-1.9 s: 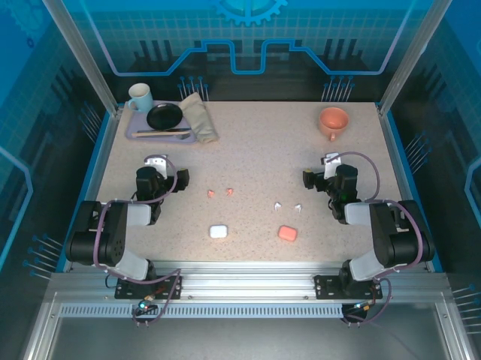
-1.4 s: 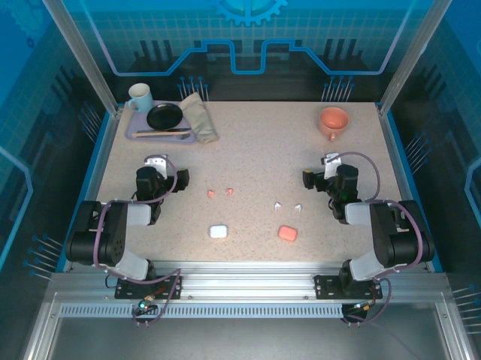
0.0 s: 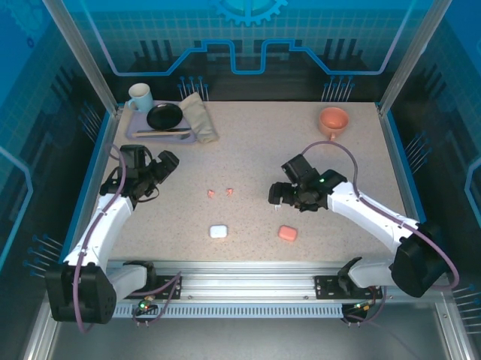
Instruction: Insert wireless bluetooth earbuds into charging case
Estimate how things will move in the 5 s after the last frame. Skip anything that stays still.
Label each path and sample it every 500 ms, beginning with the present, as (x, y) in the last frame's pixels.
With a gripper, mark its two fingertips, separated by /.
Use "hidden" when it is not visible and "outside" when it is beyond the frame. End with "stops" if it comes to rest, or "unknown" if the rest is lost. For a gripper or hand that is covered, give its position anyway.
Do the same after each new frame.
pink charging case: (287, 233) (287, 233) (287, 233) (287, 233) (287, 233) (288, 234) (283, 229) (258, 186) (255, 169) (259, 161) (262, 152)
robot's left gripper: (155, 181)/(173, 162) (164, 186)/(181, 167) (177, 192)/(196, 174) (184, 192)/(203, 175) (187, 191)/(206, 174) (188, 190)/(208, 174) (189, 189)/(208, 173) (202, 182)/(219, 167) (230, 183)/(245, 174) (252, 162)/(262, 156) (259, 158)/(265, 154)
robot's right gripper: (279, 195)/(304, 201) (289, 214)/(314, 224) (286, 224)/(311, 234) (282, 225)/(306, 234) (281, 225)/(301, 233) (284, 228)/(299, 234) (281, 226)/(296, 231) (248, 174)/(261, 182) (254, 157)/(263, 168) (259, 149)/(267, 161) (260, 146)/(267, 159)

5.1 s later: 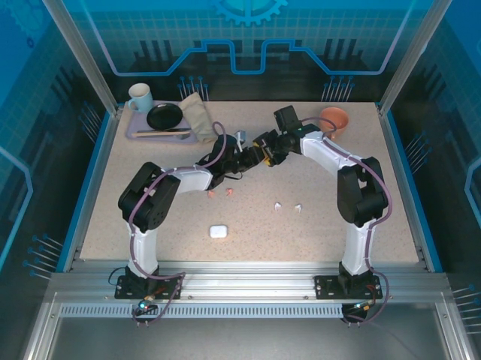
pink charging case: (263, 151) (263, 151) (249, 148) (247, 149) (246, 149) (245, 148) (246, 147) (246, 144) (244, 142) (246, 140) (250, 137)
robot's left gripper: (260, 156)/(265, 153) (262, 155)/(264, 154) (250, 153)/(252, 152) (247, 154)/(249, 153) (246, 157)/(248, 156) (245, 152)/(247, 151) (246, 151)/(248, 150) (247, 148)/(249, 148) (246, 147)/(248, 146) (241, 146)/(249, 143) (227, 131)/(237, 129)
robot's right gripper: (260, 145)/(267, 158) (261, 143)/(269, 159) (279, 132)/(290, 147) (253, 138)/(263, 144) (254, 146)/(262, 150) (264, 146)/(270, 151) (254, 142)/(258, 144) (253, 146)/(256, 148) (252, 145)/(252, 145) (254, 145)/(254, 145) (260, 139)/(260, 139)

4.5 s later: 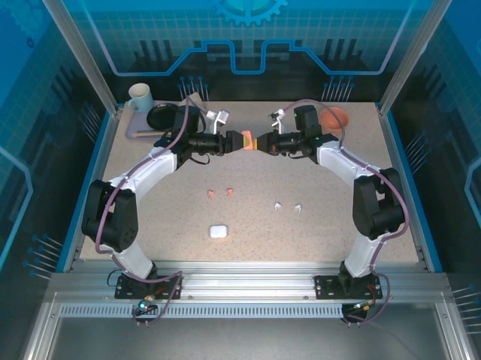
pink charging case: (246, 140) (250, 137) (241, 152) (240, 157) (239, 159) (238, 159) (239, 159) (230, 157) (213, 153) (201, 154) (189, 154)
robot's left gripper: (241, 146)/(249, 143) (227, 131)/(237, 129) (226, 151)/(237, 150) (227, 160)/(236, 158) (232, 165)/(238, 163) (234, 167)/(238, 166) (236, 165)/(238, 164) (231, 166)/(233, 165) (204, 162)/(208, 163) (189, 158)/(194, 160) (187, 159)/(192, 161)
robot's right gripper: (254, 145)/(254, 145) (260, 139)/(260, 139) (253, 149)/(253, 149) (251, 153)/(251, 153) (248, 154)/(248, 154) (248, 154)/(248, 154) (249, 154)/(249, 153) (261, 136)/(273, 128) (269, 160)/(283, 161) (244, 171)/(258, 172) (227, 165)/(241, 166)

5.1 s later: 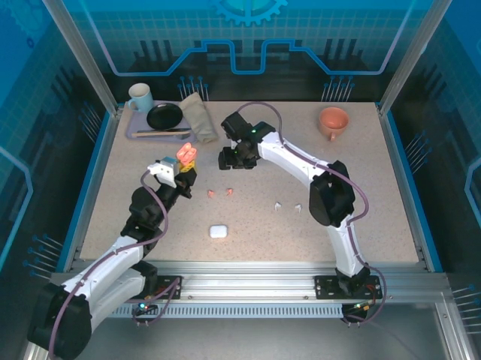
pink charging case: (186, 155) (192, 156) (181, 143) (178, 141) (174, 142) (172, 142) (171, 143) (171, 143) (171, 144) (188, 141) (209, 137)
robot's left gripper: (188, 160)/(193, 161) (192, 161)/(197, 163) (182, 149)/(188, 150) (179, 147)/(185, 148) (174, 146)/(180, 147) (174, 148)/(179, 149) (172, 149)/(178, 149) (172, 149)/(177, 150) (173, 150)/(178, 151) (176, 149)/(181, 150) (200, 147)/(205, 149)
robot's right gripper: (228, 164)/(241, 164) (231, 142)/(244, 142) (217, 178)/(229, 180) (210, 182)/(222, 186) (211, 184)/(222, 189) (208, 187)/(219, 191) (209, 188)/(219, 192) (212, 189)/(219, 191) (215, 189)/(221, 190) (234, 166)/(239, 168) (265, 127)/(271, 129)

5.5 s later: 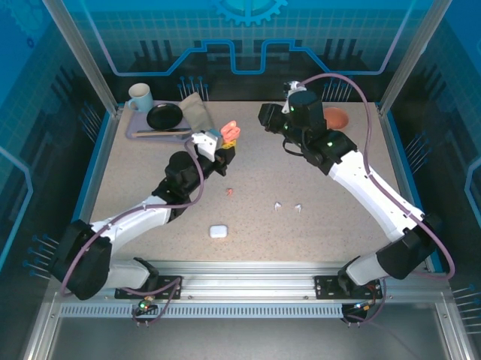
pink charging case: (230, 133) (234, 118) (234, 114) (236, 112) (236, 113) (237, 113) (238, 113) (238, 114) (238, 114) (238, 114) (237, 119)
robot's left gripper: (230, 138)/(234, 141) (234, 124)/(239, 126) (234, 120)/(240, 122) (236, 119)/(241, 121) (236, 119)/(241, 121) (237, 120)/(242, 122) stops
robot's right gripper: (267, 106)/(274, 109) (247, 112)/(253, 113) (242, 106)/(248, 107) (240, 108)/(246, 109) (240, 108)/(245, 109) (242, 106)/(246, 107) (240, 110)/(245, 111) (242, 112)/(246, 113) (240, 110)/(248, 112) (245, 105)/(258, 109) (264, 106)/(276, 113)

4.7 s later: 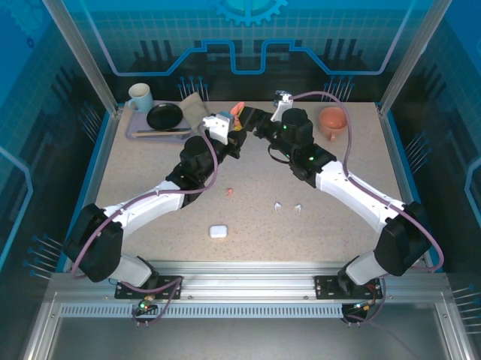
pink charging case: (238, 114) (236, 122) hidden hidden hidden hidden (235, 137) hidden (234, 137) (230, 136) (223, 134)
pink earbud: (236, 119) (233, 127) hidden hidden hidden hidden (232, 141) hidden (232, 141) (227, 140) (220, 138)
robot's left gripper: (239, 121)/(244, 123) (235, 128)/(240, 131) (238, 139)/(242, 142) (238, 141)/(242, 144) (238, 142)/(241, 145) (238, 142)/(242, 146) (238, 142)/(242, 146) (238, 142)/(242, 146) (238, 142)/(242, 146) (236, 140)/(239, 143) (214, 137)/(219, 139)
robot's right gripper: (248, 106)/(262, 111) (264, 111)/(276, 118) (236, 132)/(247, 138) (228, 133)/(239, 139) (232, 129)/(243, 136) (236, 127)/(247, 134) (243, 128)/(254, 134) (231, 132)/(242, 139) (235, 128)/(245, 135) (259, 131)/(269, 138) (258, 172)/(274, 178)

